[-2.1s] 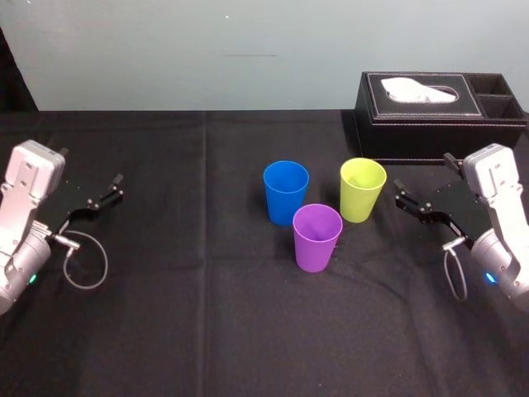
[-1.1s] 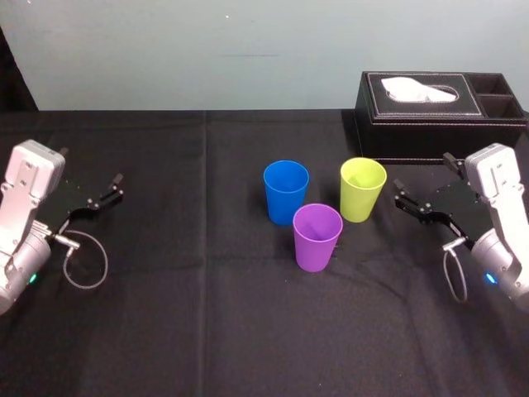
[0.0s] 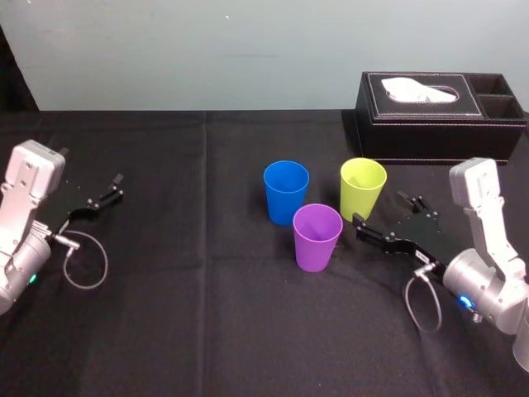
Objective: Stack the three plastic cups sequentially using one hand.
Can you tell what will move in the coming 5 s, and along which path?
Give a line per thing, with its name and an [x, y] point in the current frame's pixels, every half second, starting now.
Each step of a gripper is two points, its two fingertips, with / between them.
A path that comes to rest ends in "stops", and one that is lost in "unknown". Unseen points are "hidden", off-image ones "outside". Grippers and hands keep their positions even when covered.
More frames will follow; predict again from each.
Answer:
lime green cup: [361, 189] [361, 189] [361, 189] [360, 182] [357, 164] [355, 146] [335, 147] [316, 147] [297, 148] [291, 151] [289, 157]
robot's right gripper: [354, 215]/[395, 197] [343, 203]/[384, 186] [338, 196]/[379, 180] [340, 195]/[377, 181] [343, 193]/[373, 181] [336, 150]/[366, 138] [310, 133]/[339, 119] [289, 144]/[317, 128] [279, 156]/[307, 139] [273, 157]/[300, 140] [274, 165]/[301, 147]

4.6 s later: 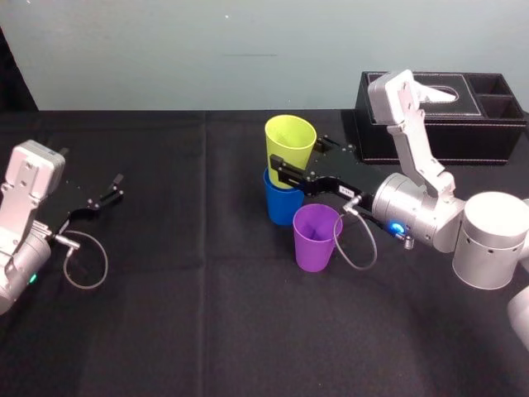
lime green cup: [289, 151] [290, 157] [288, 169] [286, 186] stops
robot's right gripper: [272, 159]/[300, 141] [274, 166]/[301, 148] [273, 167]/[303, 148] [270, 170]/[308, 146] [292, 156]/[332, 131] [334, 200]/[374, 174] [353, 255]/[390, 224] [332, 273]/[368, 243] [312, 272]/[348, 242] [304, 262]/[340, 234] [296, 251]/[333, 224]

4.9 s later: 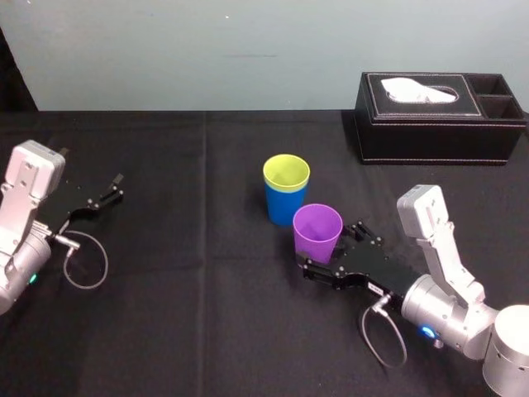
purple cup: [317, 237] [317, 237] [317, 237] [317, 209] [302, 169] [292, 146] [289, 135] [290, 137] [288, 142] [286, 150] [285, 154]
robot's right gripper: [297, 253]/[334, 226] [293, 250]/[330, 223] [297, 246]/[326, 225] [298, 221]/[326, 201] [283, 176]/[311, 154] [267, 151]/[296, 131] [271, 143]/[300, 124] [271, 144]/[300, 125] [269, 150]/[298, 132] [268, 158]/[296, 141] [268, 162]/[296, 144]

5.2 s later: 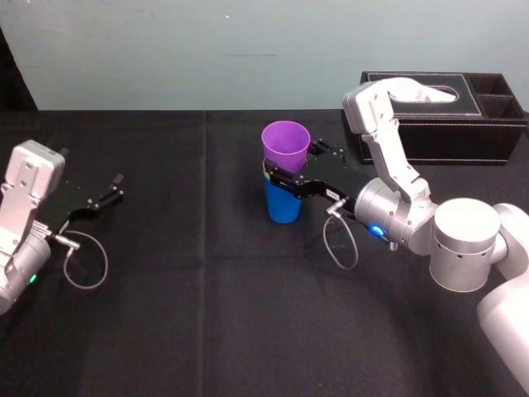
purple cup: [285, 154] [286, 172] [286, 180] stops
robot's right gripper: [267, 162]/[297, 144] [263, 166]/[302, 141] [279, 151]/[321, 128] [333, 154]/[376, 137] [354, 179]/[396, 163] stops

